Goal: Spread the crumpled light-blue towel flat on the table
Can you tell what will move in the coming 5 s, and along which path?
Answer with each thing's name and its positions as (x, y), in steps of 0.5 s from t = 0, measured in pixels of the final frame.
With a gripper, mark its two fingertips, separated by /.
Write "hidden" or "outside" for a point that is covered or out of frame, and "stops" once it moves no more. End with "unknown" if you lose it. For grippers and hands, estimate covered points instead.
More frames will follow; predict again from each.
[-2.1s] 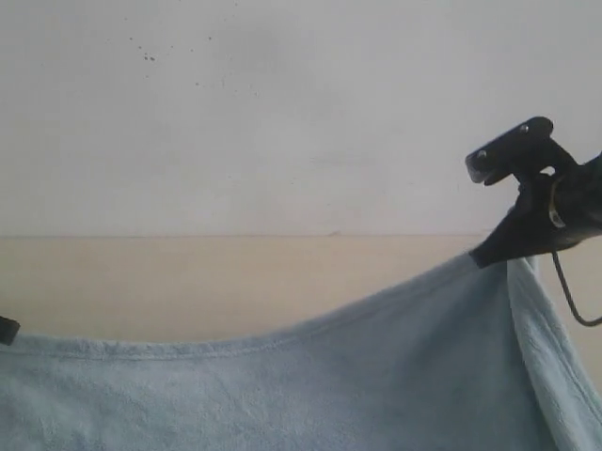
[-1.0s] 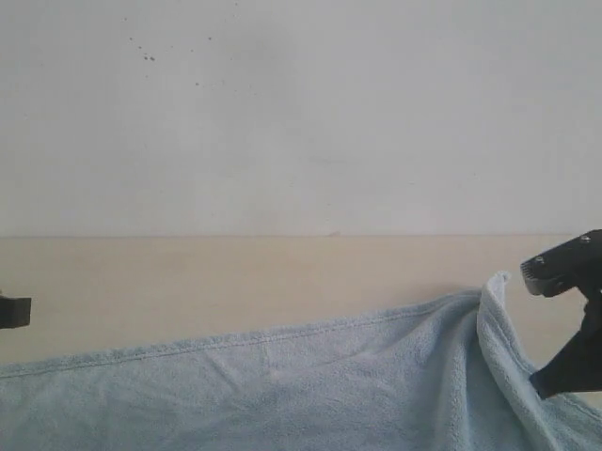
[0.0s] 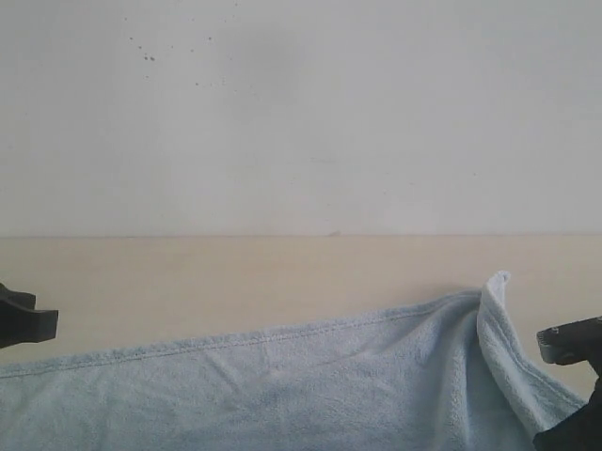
robot's left gripper: (22, 305)/(30, 306) (30, 301)/(38, 301) (31, 304)/(38, 305) (18, 262)/(26, 263) outside outside stops

